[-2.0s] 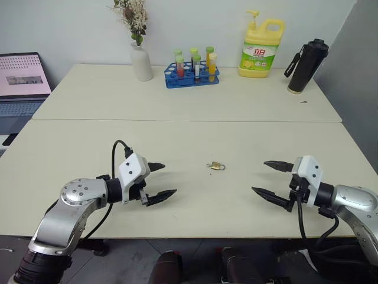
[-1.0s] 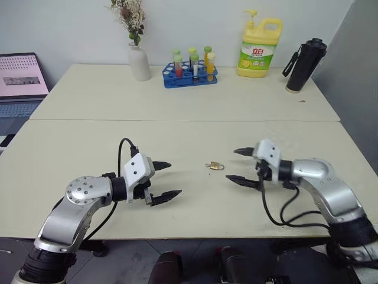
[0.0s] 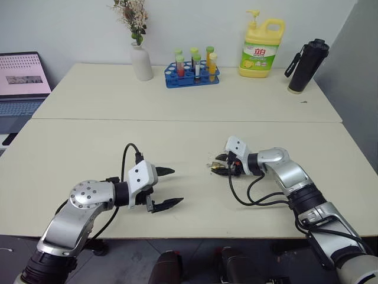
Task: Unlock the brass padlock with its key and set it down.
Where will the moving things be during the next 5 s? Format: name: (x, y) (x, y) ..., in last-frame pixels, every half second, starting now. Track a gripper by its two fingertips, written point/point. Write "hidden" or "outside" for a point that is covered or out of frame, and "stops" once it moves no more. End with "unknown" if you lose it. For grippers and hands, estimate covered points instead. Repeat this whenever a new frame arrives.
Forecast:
brass padlock: (218, 166) (224, 171) (234, 160) (227, 154) (227, 154) (228, 154) (228, 154) (228, 154) (228, 153) (226, 153) (224, 154)
small silver key: (210, 165) (215, 170) (224, 159) (217, 153) (217, 153) (218, 153) (218, 153) (218, 153) (218, 152) (215, 152) hidden
left gripper: (175, 171)/(184, 198) (181, 164)/(190, 191) (207, 151)/(212, 178) (216, 144)/(223, 167) (216, 146)/(221, 161) (220, 152)/(221, 154) (221, 152)/(221, 154) (221, 151)/(221, 154) (215, 142)/(218, 155) (214, 143)/(219, 159) (220, 142)/(225, 157)
right gripper: (215, 158)/(211, 170) (219, 166)/(217, 173) (229, 154)/(229, 162) (223, 148)/(223, 156) (222, 147)/(221, 156) (223, 147)/(223, 156) (223, 147)/(223, 156) (223, 147)/(223, 156) (223, 146)/(223, 156) (221, 146)/(221, 156) (218, 148)/(219, 159)

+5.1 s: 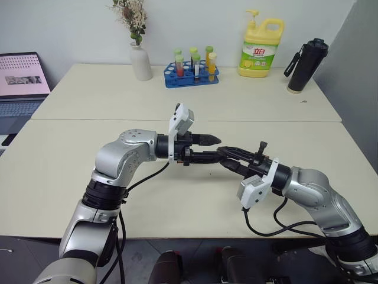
brass padlock: (223, 154) (224, 154) (224, 152) (224, 152) (227, 157) (227, 160) (227, 162) (227, 166) (223, 172) (221, 181) (226, 183)
left gripper: (221, 141)/(226, 156) (224, 150)/(226, 154) (224, 150)/(226, 154) (223, 149)/(225, 154) (227, 154)/(227, 159) (227, 157)/(227, 162) (227, 159)/(227, 164) (227, 162)/(227, 167) (222, 169)/(223, 173) (220, 177)/(221, 180) (226, 177)/(229, 181)
right gripper: (217, 149)/(219, 160) (219, 147)/(218, 159) (225, 147)/(222, 162) (241, 161)/(239, 167) (236, 156)/(235, 158) (234, 156)/(234, 158) (232, 158)/(232, 161) (233, 163)/(232, 168) (243, 168)/(240, 183) (246, 171)/(240, 199) (239, 174)/(232, 204)

